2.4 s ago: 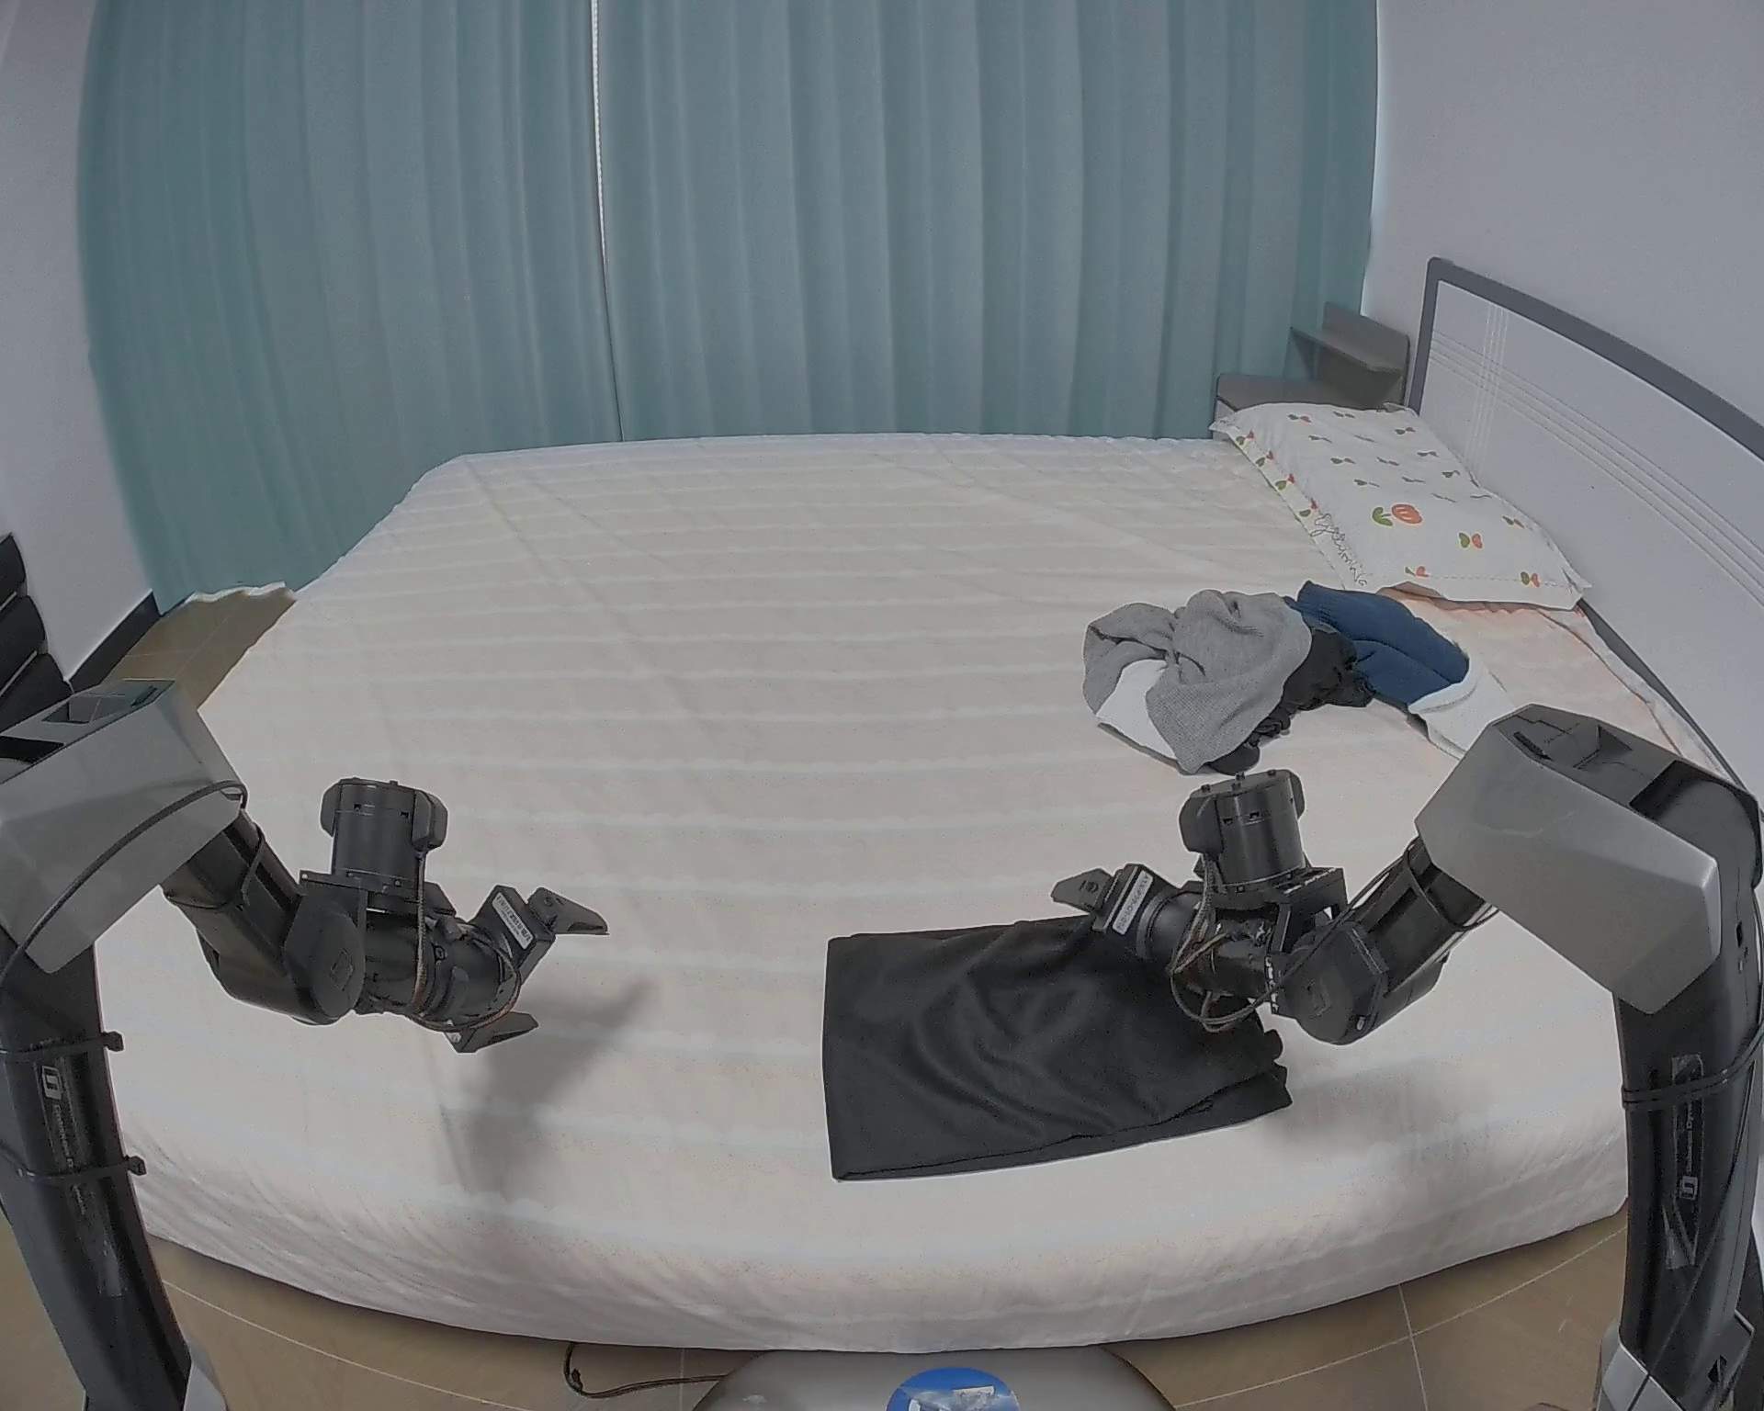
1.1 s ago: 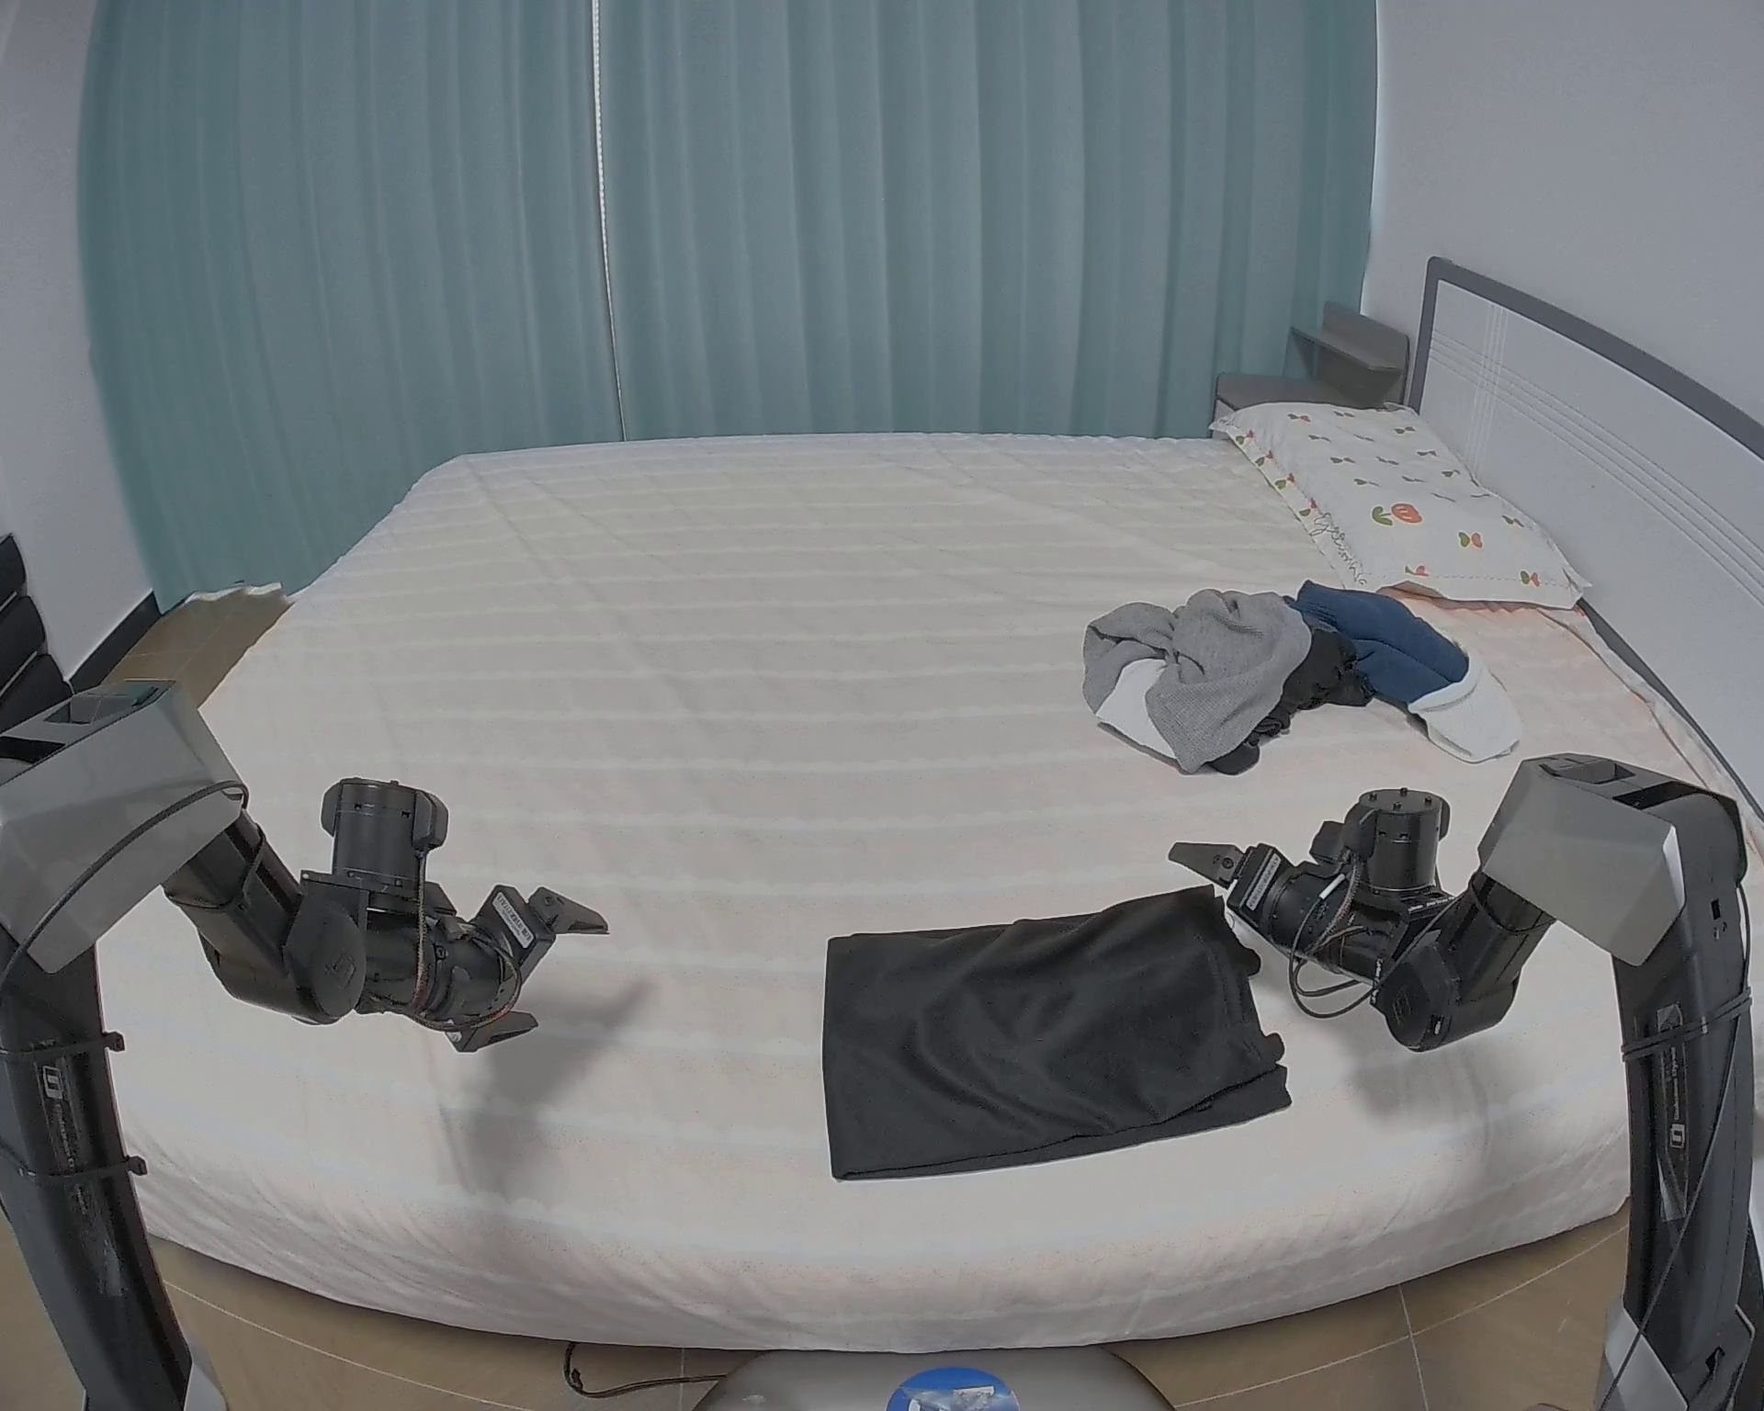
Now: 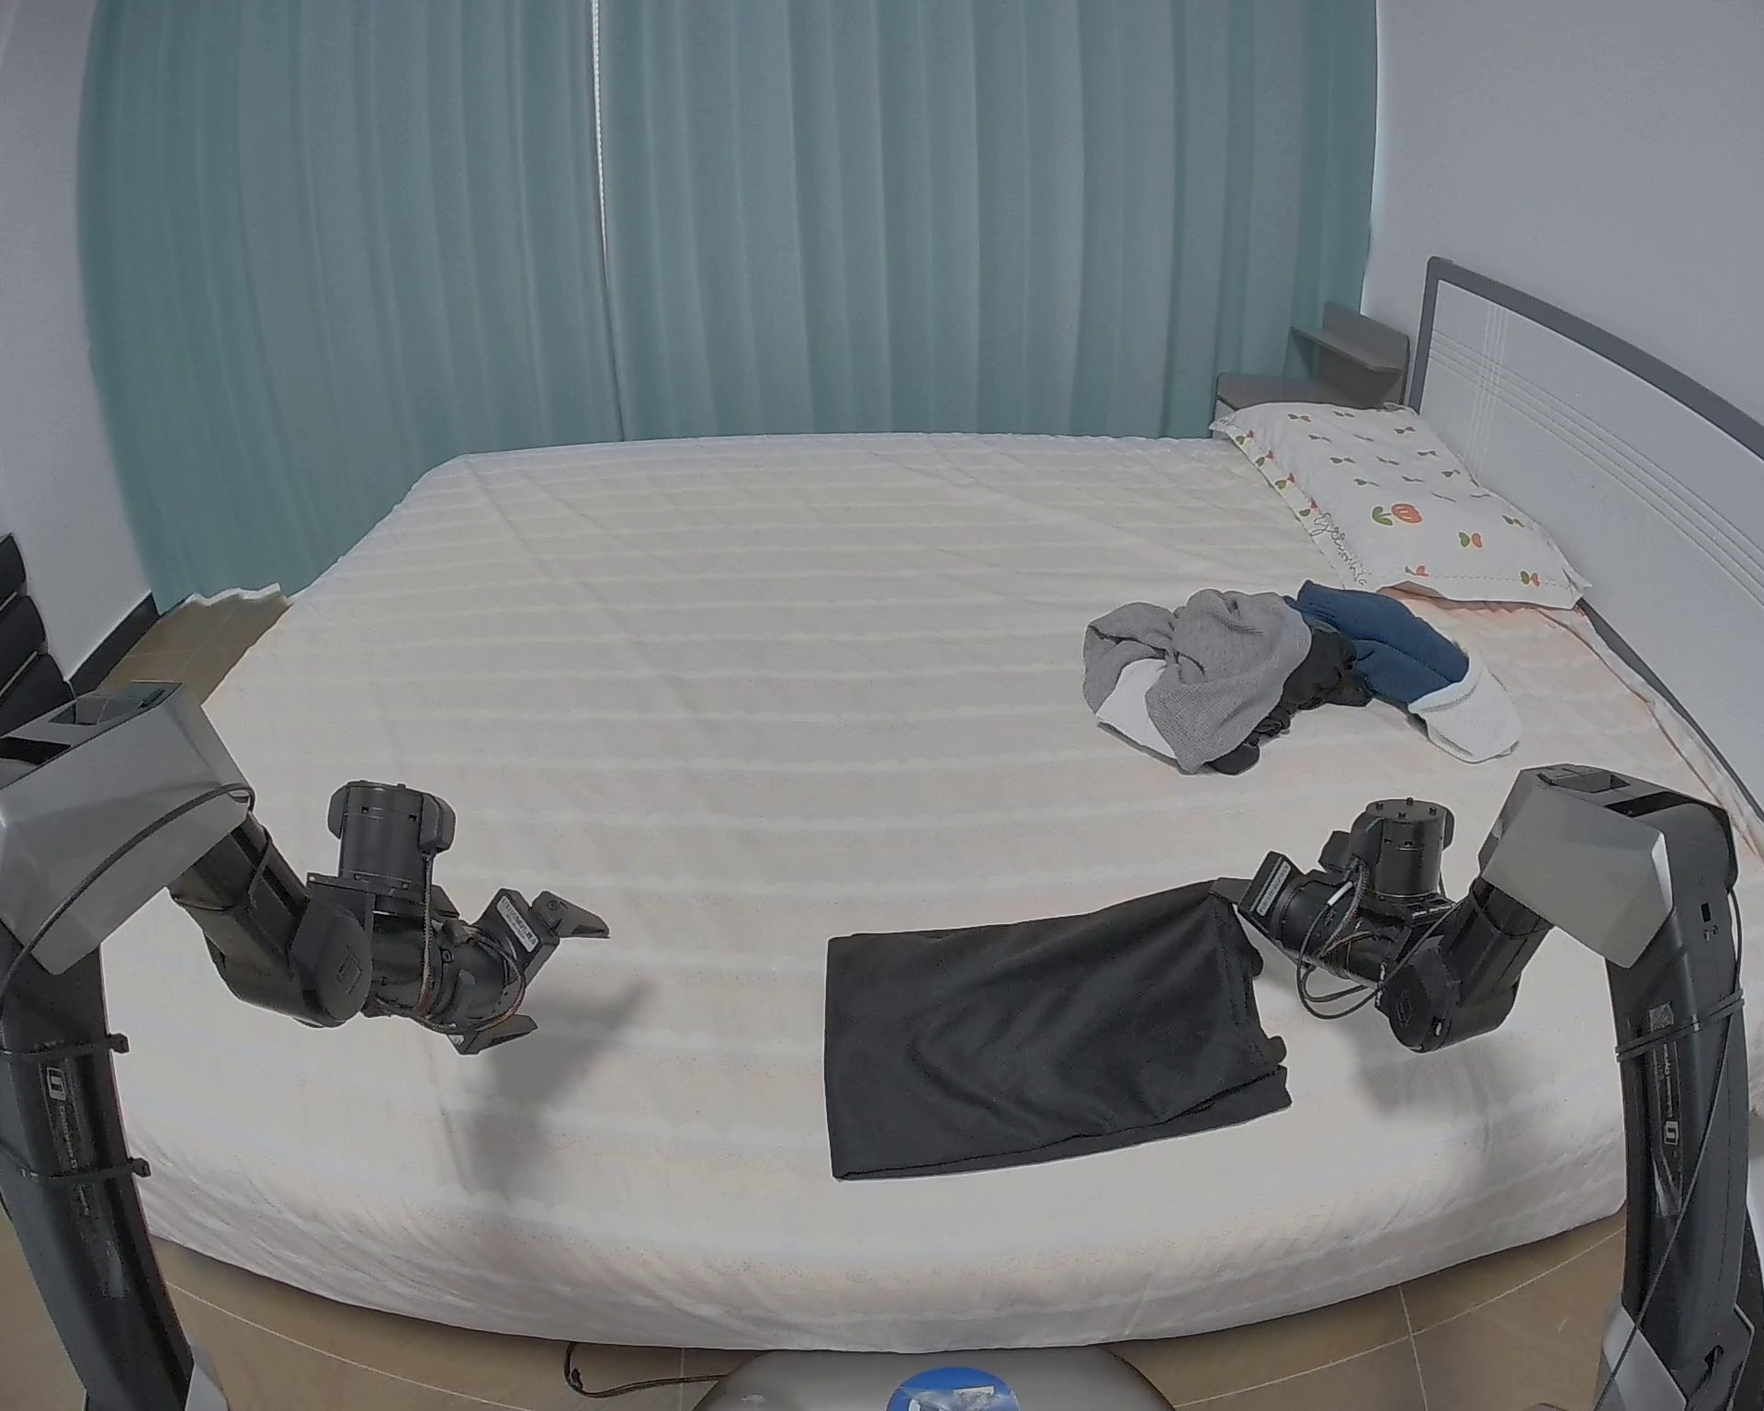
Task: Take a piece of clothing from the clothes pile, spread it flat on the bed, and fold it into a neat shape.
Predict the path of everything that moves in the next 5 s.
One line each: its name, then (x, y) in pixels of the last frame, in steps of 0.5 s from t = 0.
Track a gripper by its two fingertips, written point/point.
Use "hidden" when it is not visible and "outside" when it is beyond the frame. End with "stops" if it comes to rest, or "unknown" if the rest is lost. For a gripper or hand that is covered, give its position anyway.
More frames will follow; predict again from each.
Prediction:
robot's right gripper: (1224, 873)/(1228, 876) (1235, 881)/(1238, 884) (1213, 860)/(1274, 918) (1220, 936)/(1279, 988) (1214, 971)/(1276, 1012) (1248, 1027)/(1253, 1028) (1280, 1049)/(1284, 1049) (1279, 1063)/(1306, 1064) (1246, 928)/(1307, 965) (1209, 877)/(1261, 935) (1235, 893)/(1238, 897)

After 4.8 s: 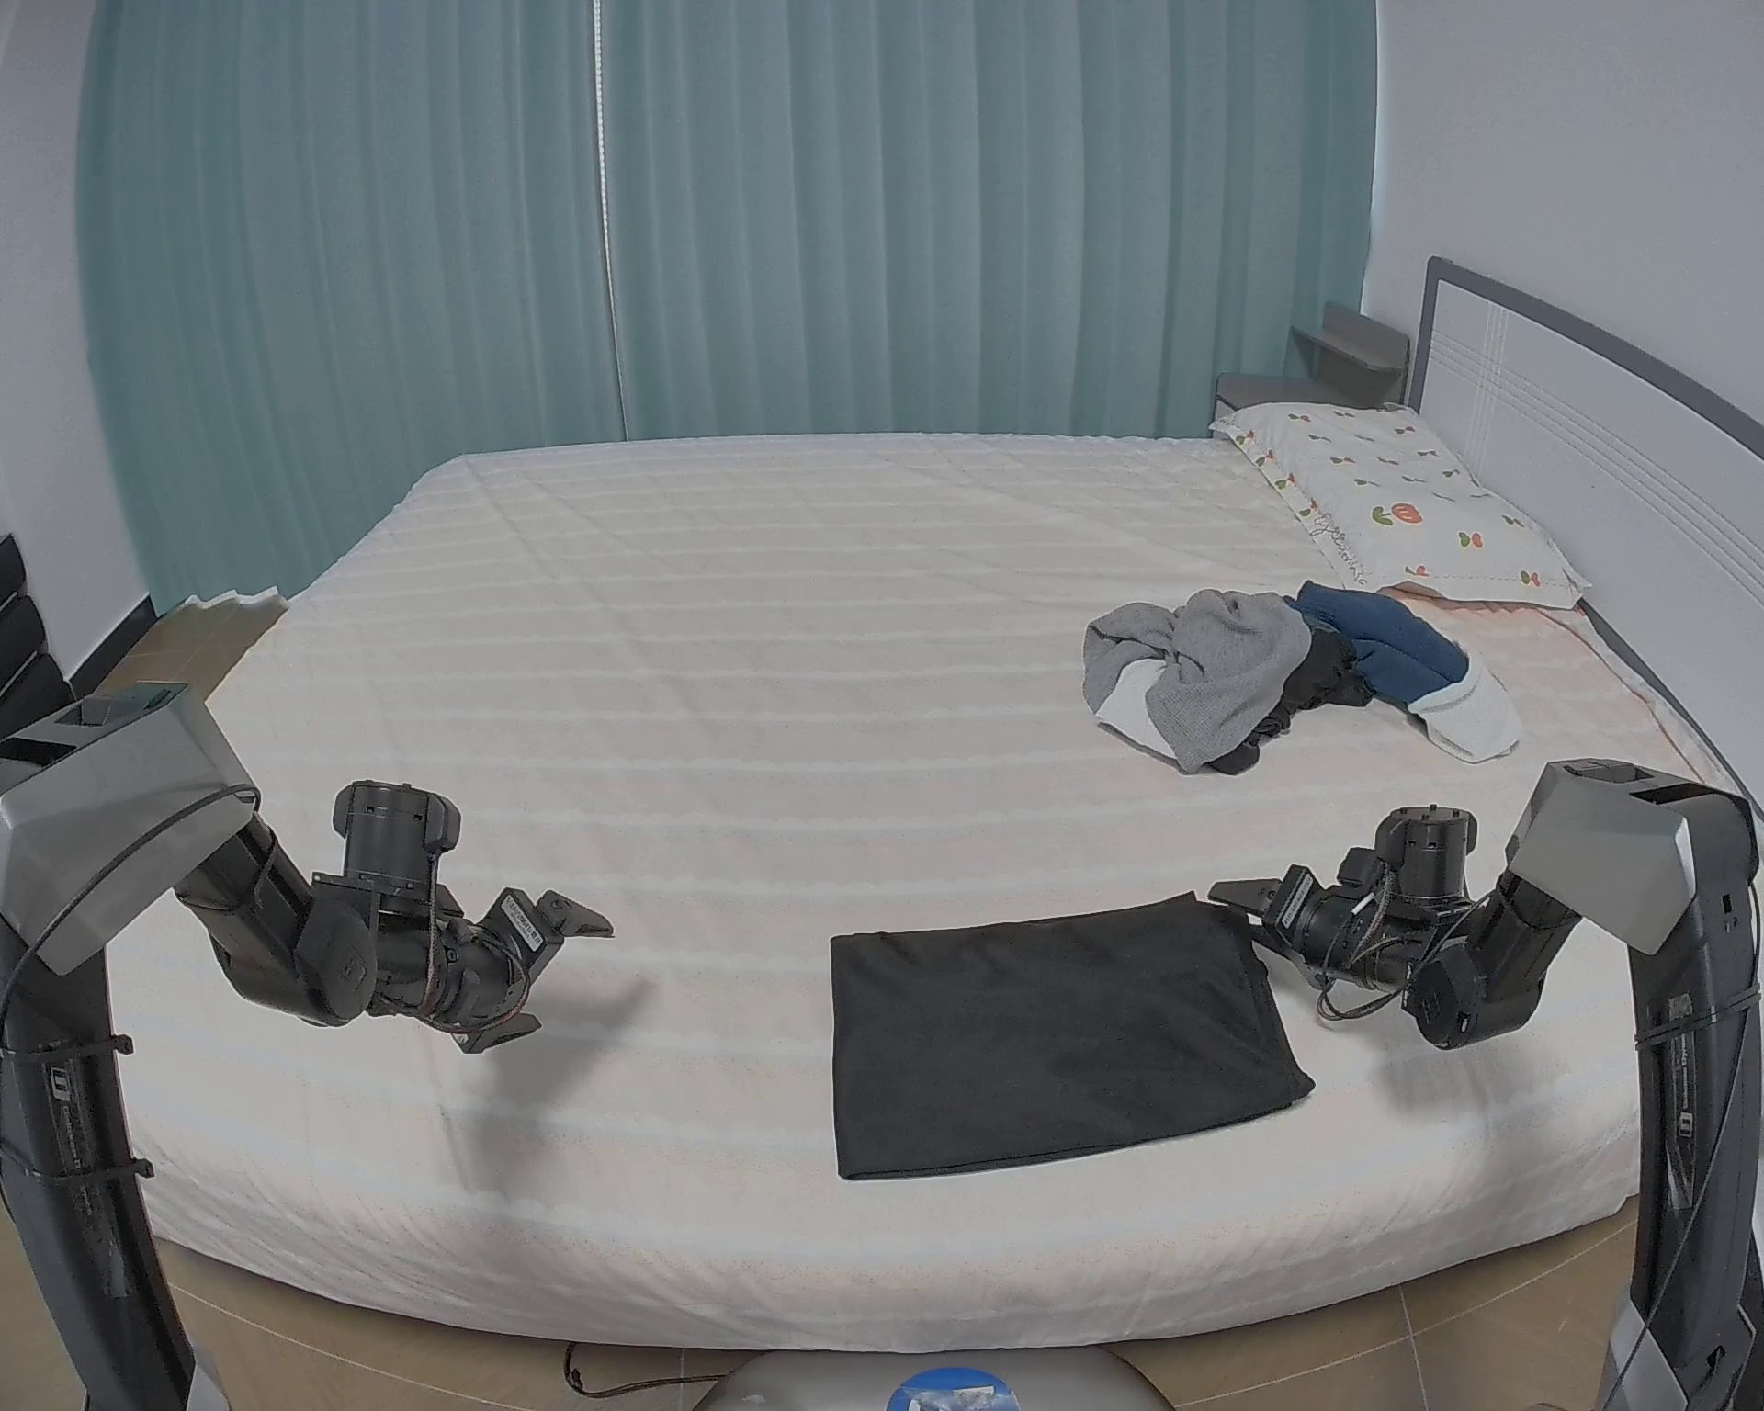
black folded garment: (1056, 1042) (1057, 1042) (1058, 1042) (1058, 1042) (1052, 1042) (988, 1042) (940, 1052) stops
robot's left gripper: (537, 1021)/(607, 932) (537, 1020)/(607, 932) (537, 1020)/(607, 932) (539, 1026)/(609, 936) (572, 1048)/(649, 957) (599, 1056)/(679, 965) (618, 1050)/(710, 974) (699, 1066)/(803, 1024) (695, 1078)/(801, 1038) (703, 1055)/(807, 1021) (721, 1050)/(787, 1027)
robot's right gripper: (1217, 880)/(1250, 918) (1244, 884)/(1247, 887) (1247, 879)/(1253, 886) (1246, 842)/(1290, 912) (1251, 847)/(1295, 918) (1250, 848)/(1294, 919) (1237, 872)/(1282, 941) (1228, 884)/(1273, 953) stops

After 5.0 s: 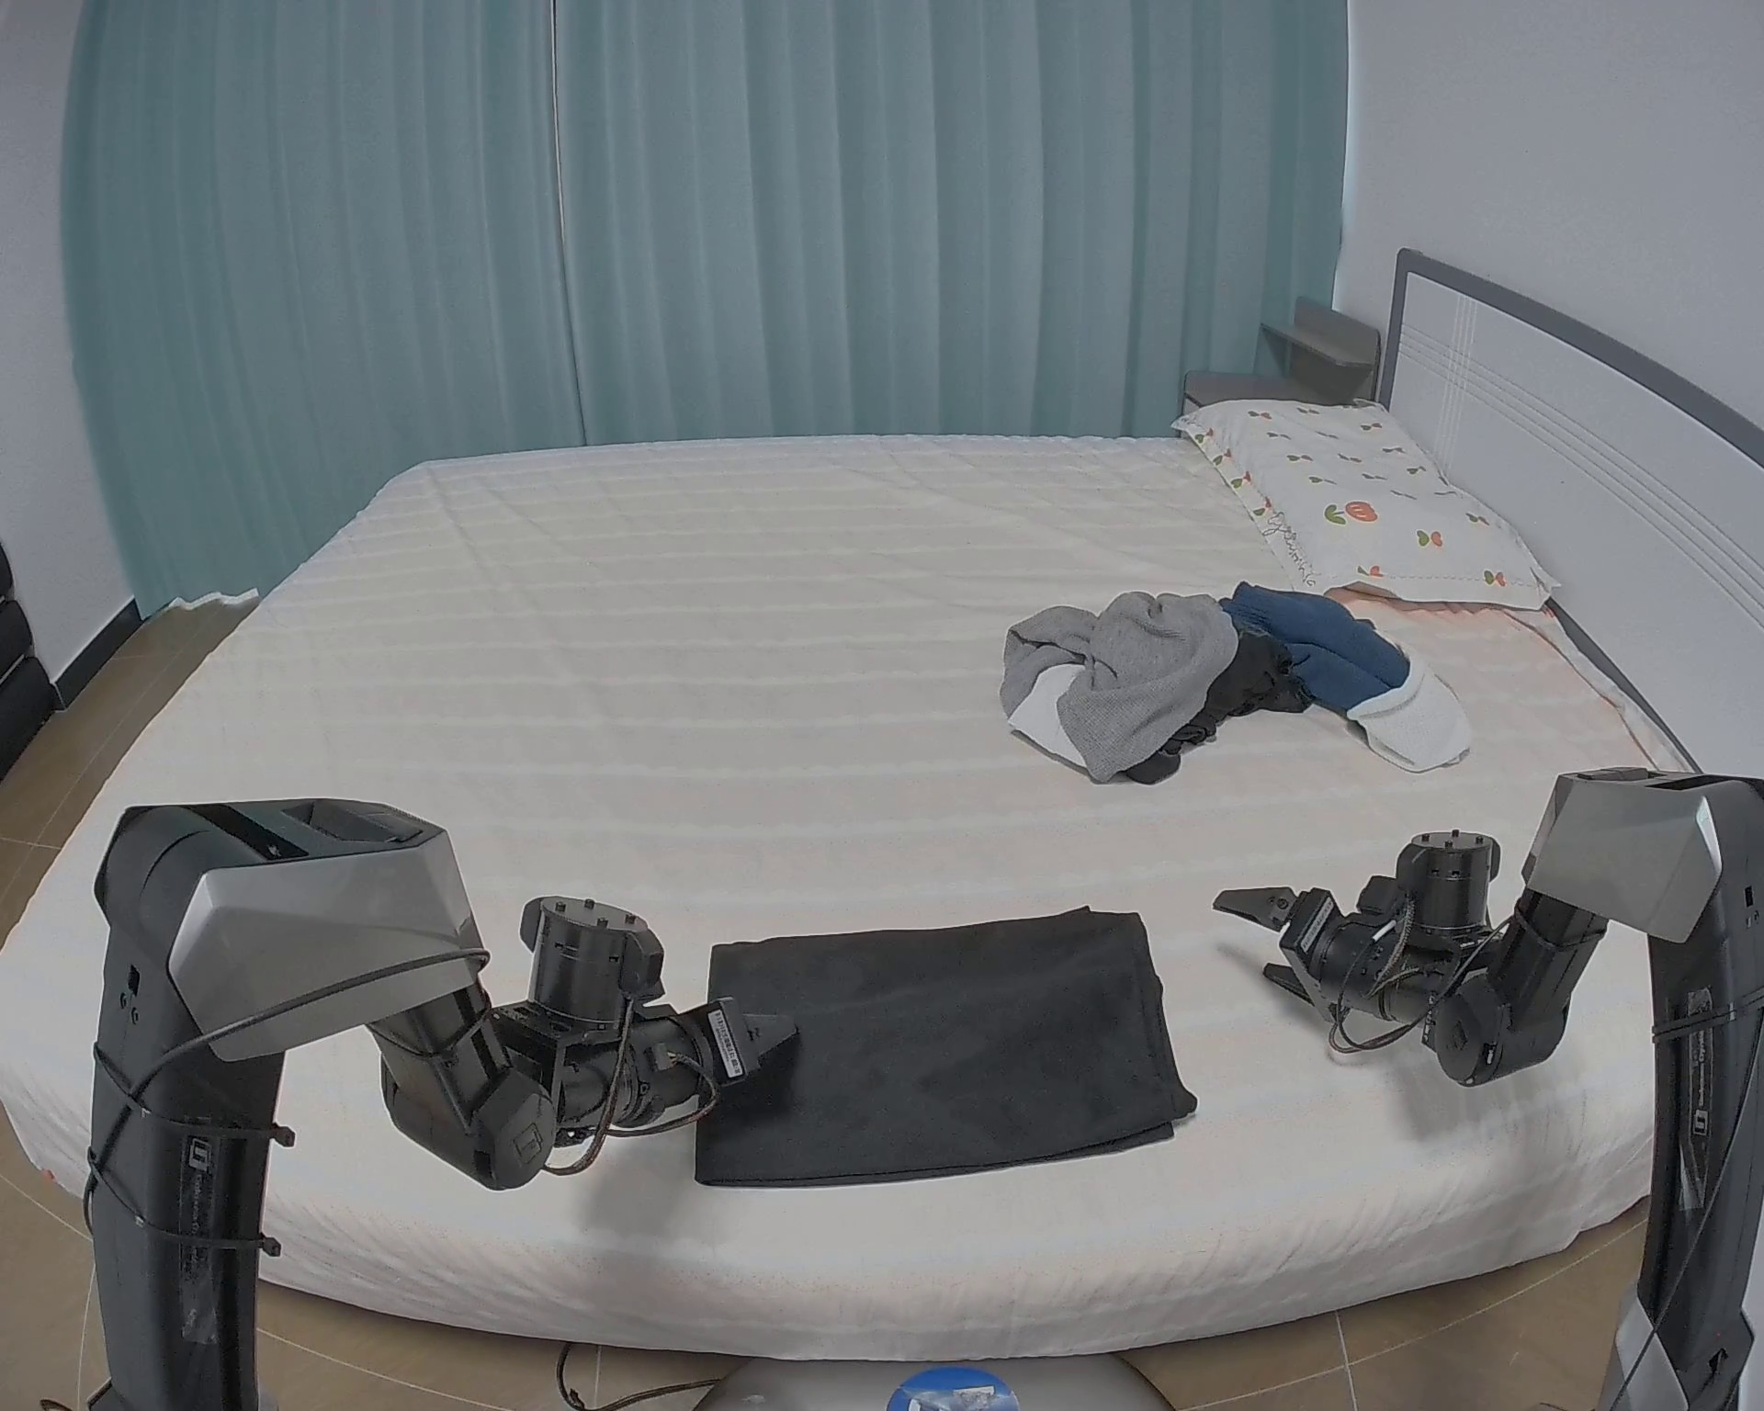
black folded garment: (937, 1053) (933, 1051) (930, 1050) (923, 1054) (915, 1059) (909, 1065) (906, 1072) (904, 1079) (906, 1087) stops
robot's left gripper: (721, 1050)/(787, 1027) (733, 1046)/(740, 1043) (729, 1040)/(736, 1037) (710, 1029)/(718, 1026) (698, 1031)/(705, 1028) (687, 1033)/(694, 1030) (681, 1049)/(688, 1046) (678, 1066)/(689, 1061) (635, 1078)/(739, 1033) (553, 972)/(657, 914) (376, 824)/(491, 749)
robot's right gripper: (1223, 890)/(1269, 958) (1222, 891)/(1268, 960) (1222, 892)/(1269, 960) (1211, 894)/(1258, 962) (1192, 904)/(1241, 970) (1194, 901)/(1244, 968) (1198, 899)/(1247, 966) (1200, 898)/(1248, 965) (1204, 884)/(1253, 951) (1253, 830)/(1310, 898) (1444, 766)/(1518, 804)

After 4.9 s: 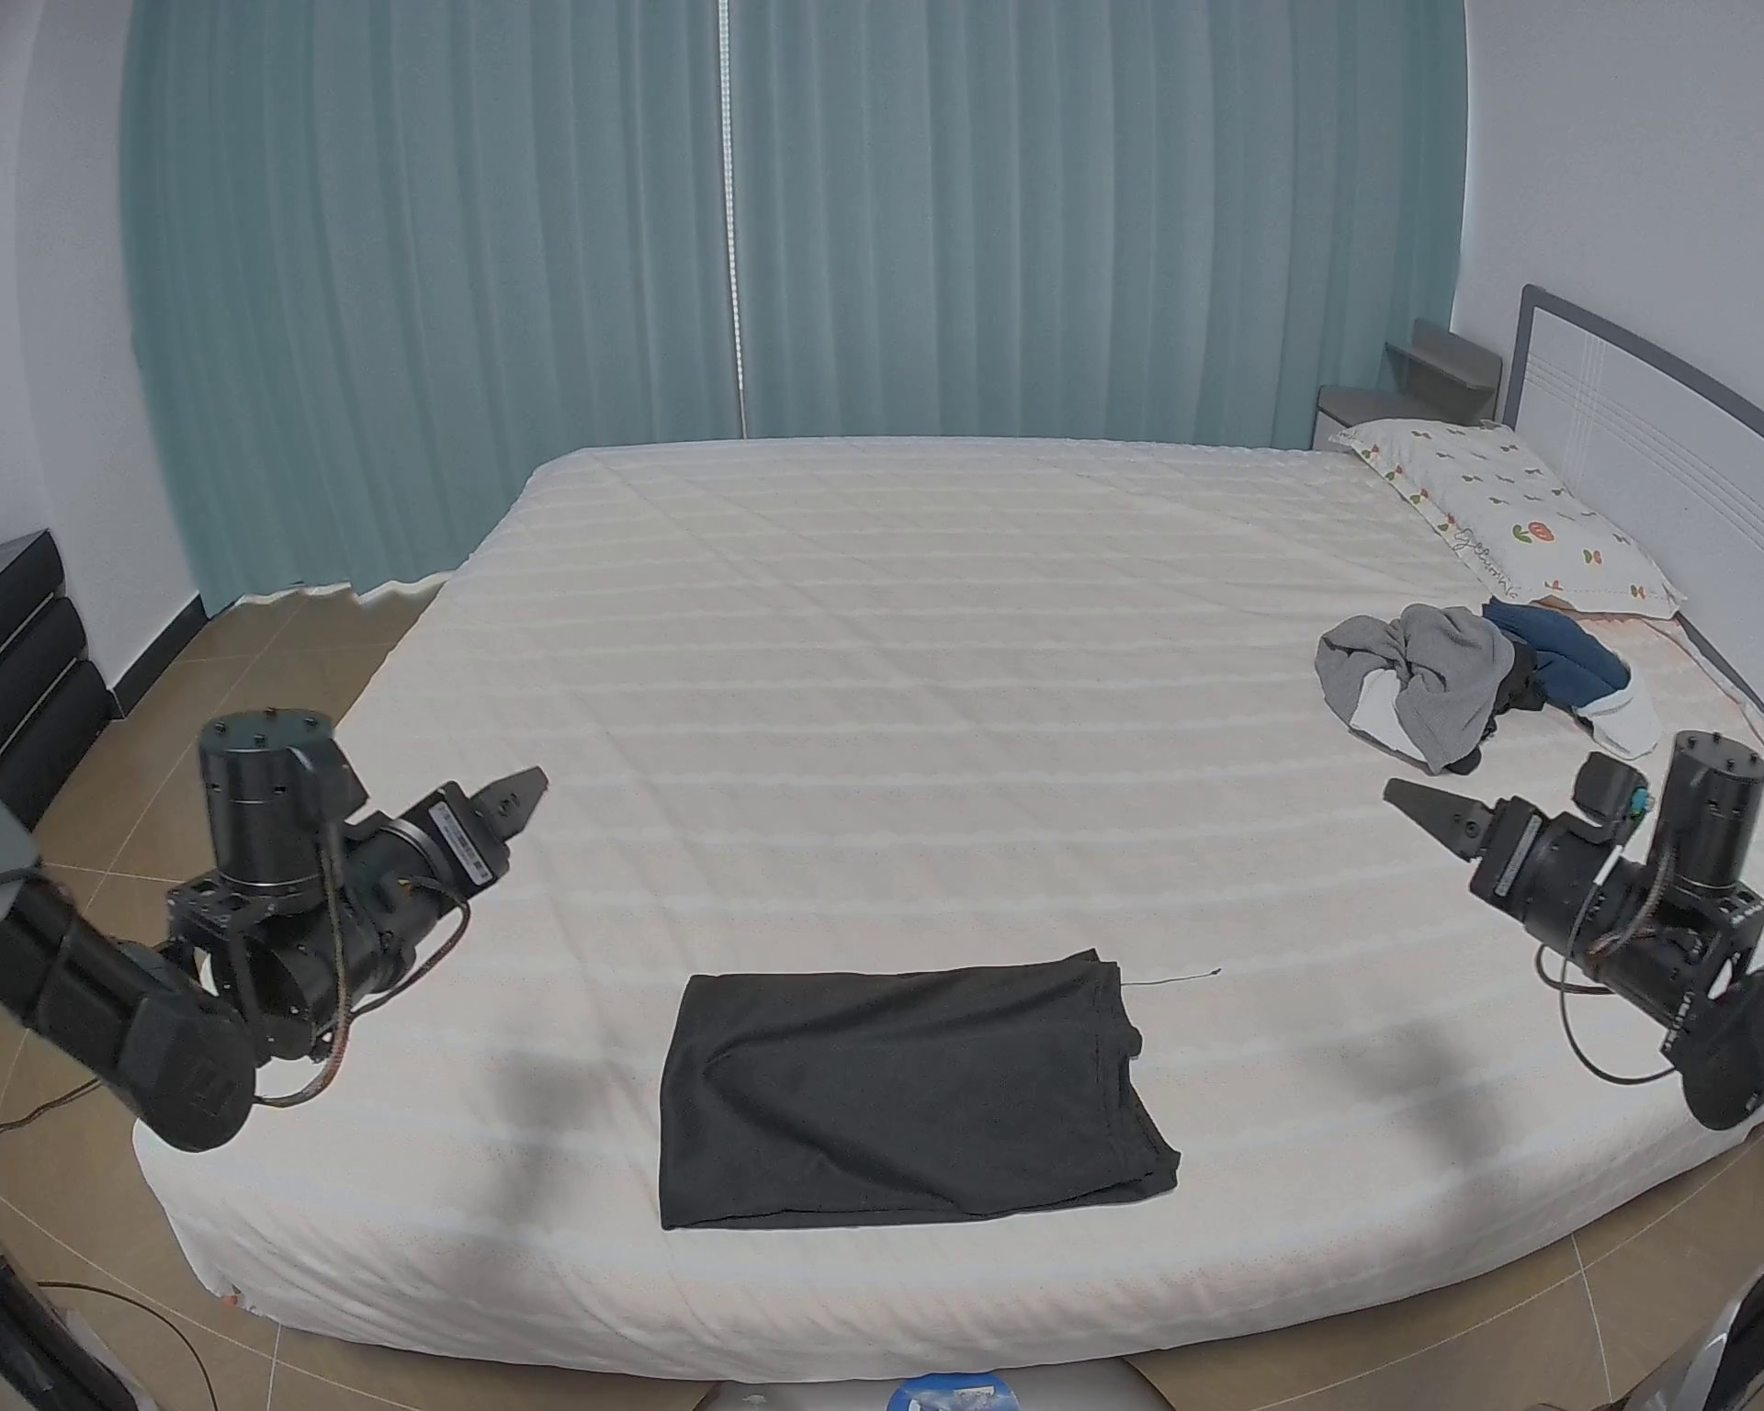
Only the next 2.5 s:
robot's left gripper: (422, 856)/(533, 783) (192, 779)/(319, 718) (25, 874)/(137, 836) outside/(2, 1024) outside/(33, 1097) (6, 1129)/(112, 1151)
robot's right gripper: (1399, 775)/(1470, 823) (1600, 808)/(1678, 814) (1634, 1096)/(1715, 1030) (1731, 1139)/outside (1751, 1131)/outside (1685, 1194)/outside

